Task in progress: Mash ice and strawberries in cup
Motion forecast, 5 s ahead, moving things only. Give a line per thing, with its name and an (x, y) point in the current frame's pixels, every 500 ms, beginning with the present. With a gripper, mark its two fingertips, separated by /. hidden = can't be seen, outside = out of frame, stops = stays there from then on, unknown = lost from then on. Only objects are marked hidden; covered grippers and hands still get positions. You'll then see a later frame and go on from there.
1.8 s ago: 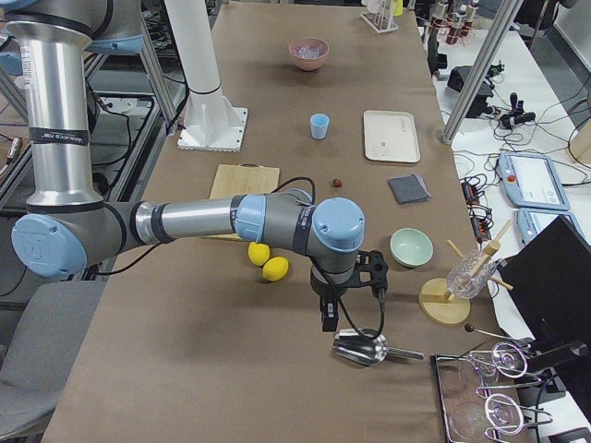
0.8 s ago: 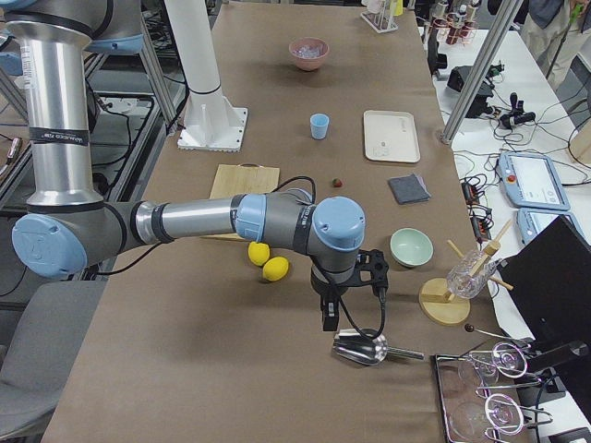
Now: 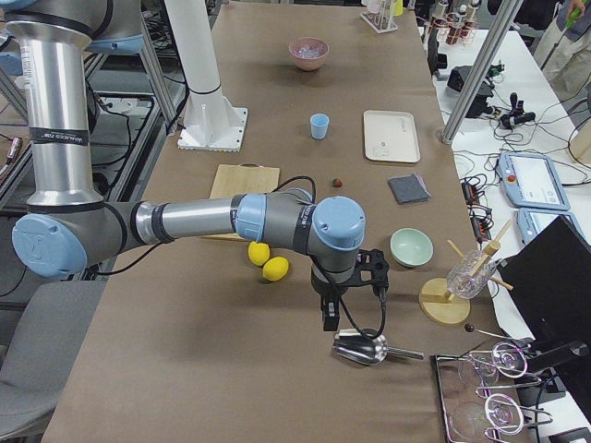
robot's left gripper: outside outside outside outside/(338, 6) (335, 18)/(335, 23) (326, 33)/(327, 38) (315, 44)/(314, 49) (314, 46)/(311, 52) stops

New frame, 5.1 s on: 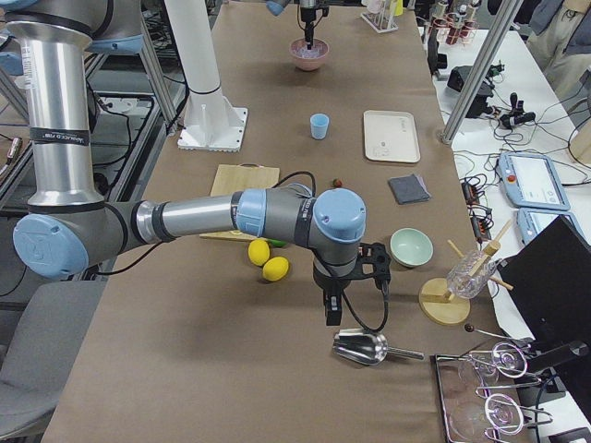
clear ice cube: (306, 51) (306, 51) (306, 51) (306, 51) (306, 51) (306, 50) (307, 48) (315, 50) (326, 54) (329, 66) (326, 84)
robot's left gripper: (311, 49)/(310, 52) (310, 48)/(308, 52) (309, 49)/(307, 52) (308, 50)/(306, 53) (307, 52)/(306, 54) (306, 52)/(305, 54) (307, 49)/(306, 50) (316, 48)/(316, 50) (326, 51)/(326, 52) (329, 67)/(330, 69) (321, 89)/(323, 92)

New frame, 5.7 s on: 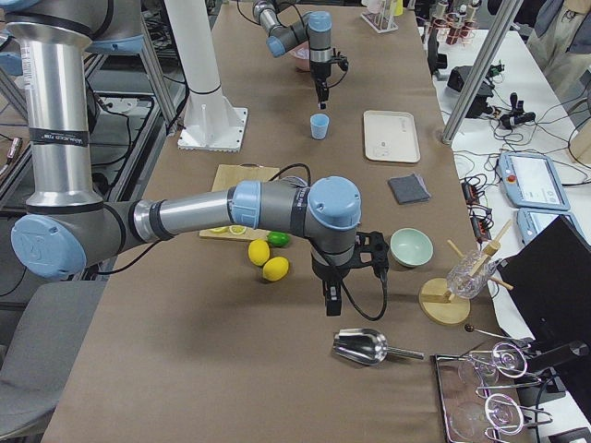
robot's left gripper: (322, 110)/(324, 113) (322, 116)/(324, 120) (321, 115)/(325, 121) (322, 104)/(325, 112) (324, 85)/(326, 93) (327, 64)/(326, 71) (329, 41)/(327, 47) (329, 25)/(325, 30) (327, 29)/(325, 34) (319, 40)/(317, 45) (314, 48)/(311, 54)

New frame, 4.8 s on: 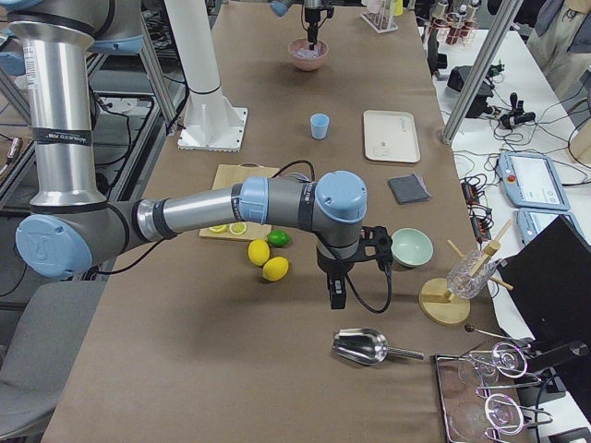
robot's left gripper: (316, 47)/(313, 52) (312, 48)/(309, 53) (309, 48)/(305, 53) (308, 50)/(304, 55) (309, 52)/(304, 56) (311, 55)/(307, 59) stops

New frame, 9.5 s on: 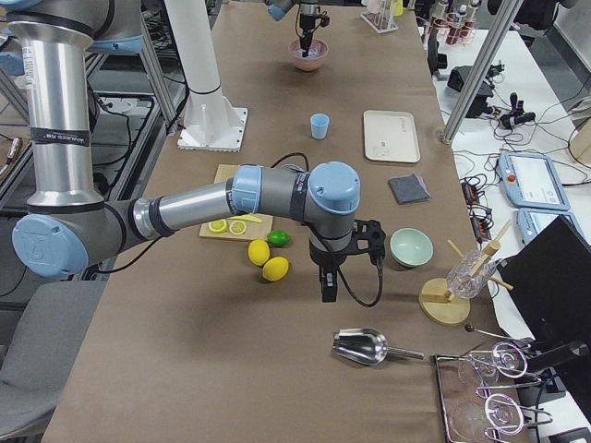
clear ice cube: (304, 55) (304, 52) (309, 56) (317, 65) (321, 77) (318, 93) hidden hidden hidden hidden hidden
robot's left gripper: (307, 59)/(305, 60) (306, 56)/(305, 57) (314, 53)/(312, 54) (325, 59)/(324, 60) (324, 78)/(324, 80) (320, 103)/(320, 105) (321, 114)/(322, 116) (323, 115)/(324, 118) (322, 109)/(324, 116) (320, 88)/(319, 96) (320, 66)/(316, 72)

